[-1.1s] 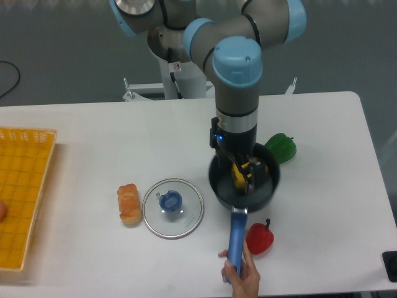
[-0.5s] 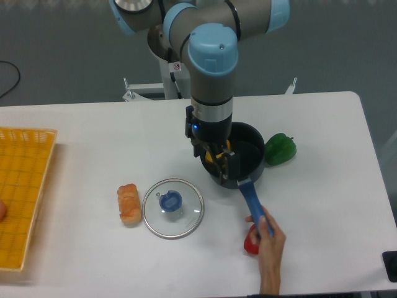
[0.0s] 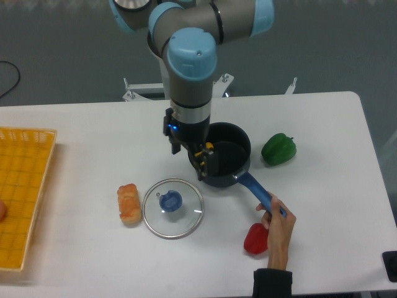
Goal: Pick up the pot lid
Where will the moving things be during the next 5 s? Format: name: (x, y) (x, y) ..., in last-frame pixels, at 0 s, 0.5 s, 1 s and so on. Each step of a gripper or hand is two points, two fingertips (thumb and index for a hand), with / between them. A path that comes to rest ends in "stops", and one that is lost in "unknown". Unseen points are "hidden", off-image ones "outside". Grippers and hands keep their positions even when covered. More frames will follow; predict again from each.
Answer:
dark pot with blue handle: (223, 158) (231, 147) stops
yellow bell pepper: (204, 155) (211, 145) stops
human hand: (274, 199)/(270, 193) (277, 192)/(286, 189) outside outside outside outside outside outside outside outside outside
gripper: (203, 178)/(178, 153) (176, 178)/(149, 157) (167, 182)/(143, 161) (166, 199)/(149, 174) (176, 204)/(158, 180) (188, 209)/(169, 186) (188, 211)/(169, 189) (187, 214)/(167, 191) (185, 214)/(167, 194) (183, 211)/(170, 197) (183, 212)/(172, 200)

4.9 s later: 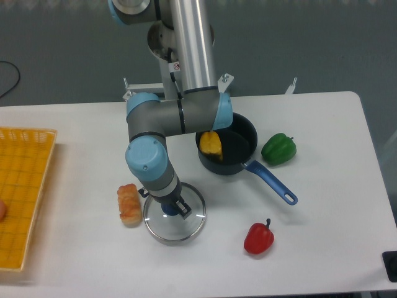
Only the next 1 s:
glass pot lid with blue knob: (175, 212) (175, 198) (175, 184)
gripper: (182, 212)/(172, 200) (183, 204)/(172, 191) (182, 183)/(172, 169)

